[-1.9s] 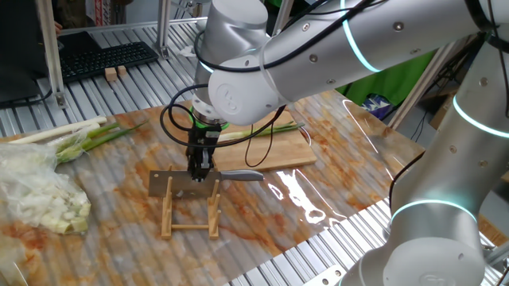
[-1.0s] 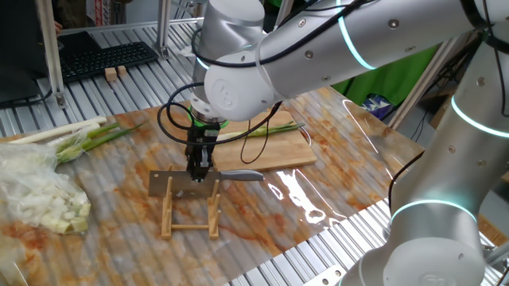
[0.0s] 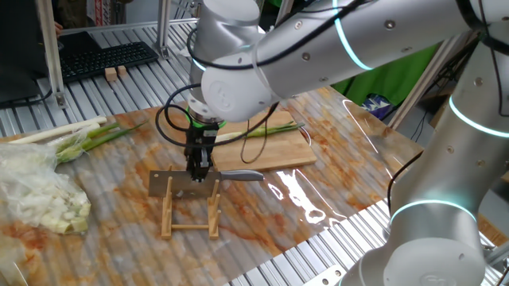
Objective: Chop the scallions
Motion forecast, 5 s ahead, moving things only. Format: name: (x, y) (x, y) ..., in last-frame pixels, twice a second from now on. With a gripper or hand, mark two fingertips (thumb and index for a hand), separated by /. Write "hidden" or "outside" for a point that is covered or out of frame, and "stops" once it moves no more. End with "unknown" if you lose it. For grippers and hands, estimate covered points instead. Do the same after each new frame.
gripper: (191, 171)/(194, 182) (191, 171)/(195, 182) (190, 171)/(195, 182) (190, 172)/(194, 183) (188, 175)/(192, 186) (188, 180)/(191, 187) (189, 182)/(191, 187) (190, 184)/(192, 190) (190, 185)/(192, 191) (191, 188)/(191, 188) (193, 188)/(193, 188)

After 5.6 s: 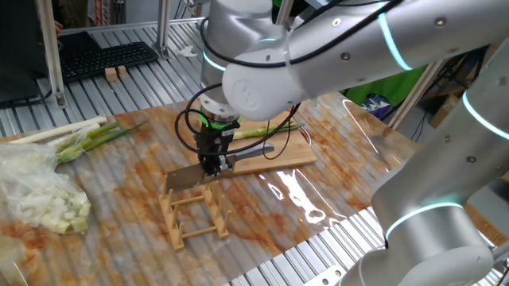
steel cleaver: (212, 169) (210, 167) (209, 163) (208, 162) (207, 160) (207, 156) (206, 153) (205, 149) (207, 144) (212, 140) (220, 135)
gripper: (207, 177)/(207, 177) (204, 174)/(204, 174) (203, 170)/(203, 170) (203, 169)/(203, 169) (201, 166)/(202, 166) (202, 164)/(202, 165) (203, 161)/(203, 161) (202, 155)/(202, 156) (206, 151)/(206, 151) (214, 144)/(214, 144) (221, 137)/(221, 137)

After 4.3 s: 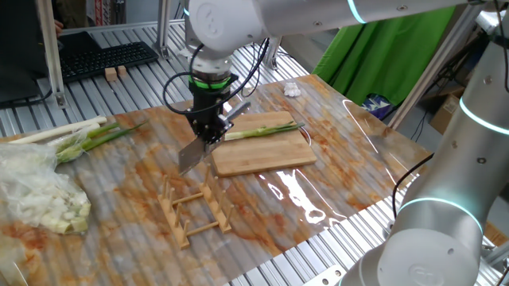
steel cleaver: (208, 142) (217, 137) (225, 132) (229, 130) (223, 126) (221, 123) (220, 123) (220, 124) (219, 126) stops
gripper: (208, 149)/(208, 149) (215, 142)/(216, 142) (222, 136)/(223, 136) (227, 132)/(227, 132) (220, 126)/(220, 126) (218, 126)/(218, 126) (217, 127)/(218, 127) (217, 128)/(217, 128) (217, 129)/(217, 129) (212, 135)/(212, 135) (215, 133)/(215, 133)

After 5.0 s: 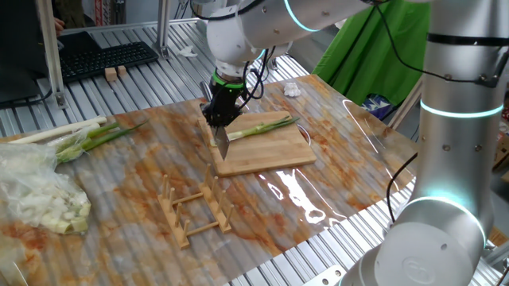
steel cleaver: (218, 129) (221, 127) (224, 126) (224, 126) (225, 126) (225, 123) (226, 120) (226, 117) (226, 114) (227, 111) (227, 109)
scallion: (258, 130) (258, 130) (258, 130) (258, 130) (258, 129) (261, 129) (264, 128) (267, 127) (270, 126) (273, 125) (276, 125)
gripper: (215, 133)/(215, 133) (219, 132)/(219, 132) (219, 130)/(219, 130) (219, 130)/(220, 130) (221, 132)/(221, 132) (214, 138)/(214, 138) (214, 136)/(214, 136) (215, 132)/(215, 132) (216, 125)/(217, 125) (220, 117)/(220, 117) (222, 113)/(223, 113)

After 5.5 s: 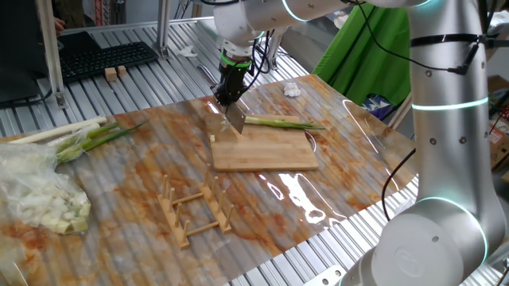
steel cleaver: (227, 106) (226, 110) (226, 124) (226, 123) (227, 122) (228, 117) (229, 112) (229, 113) stops
scallion: (279, 124) (279, 124) (279, 124) (279, 124) (279, 124) (275, 123) (270, 122) (265, 126) (261, 129) stops
human hand: outside outside outside outside (210, 106)/(205, 115) (220, 105)/(215, 115) (230, 106)/(224, 115) (230, 109)/(224, 117) (230, 112)/(223, 120) (213, 84)/(207, 91) (191, 44)/(187, 52)
gripper: (224, 111)/(224, 111) (222, 117)/(223, 117) (222, 129)/(223, 129) (225, 131)/(225, 131) (224, 127)/(224, 127) (221, 115)/(222, 115) (223, 114)/(223, 114) (222, 114)/(222, 114) (221, 116)/(221, 116) stops

